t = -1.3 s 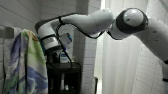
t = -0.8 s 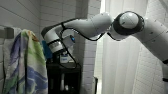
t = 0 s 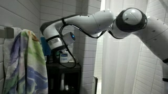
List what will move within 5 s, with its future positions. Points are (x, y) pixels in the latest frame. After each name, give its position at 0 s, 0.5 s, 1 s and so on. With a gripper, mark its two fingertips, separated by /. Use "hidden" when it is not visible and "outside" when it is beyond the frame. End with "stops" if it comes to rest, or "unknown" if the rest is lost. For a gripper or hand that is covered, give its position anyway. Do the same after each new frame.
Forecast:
gripper: (42, 53)/(41, 52) (36, 53)/(35, 46) (31, 53)/(30, 47) (30, 52)/(30, 51) (30, 52)/(30, 52) (31, 52)/(31, 52) (40, 54)/(40, 54) (47, 55)/(47, 55) (50, 55)/(50, 55) (52, 52)/(52, 52) (50, 45)/(50, 45)

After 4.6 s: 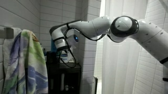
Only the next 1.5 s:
gripper: (52, 51)/(52, 51) (50, 44)/(50, 44) (48, 38)/(48, 38) (45, 34)/(45, 34)

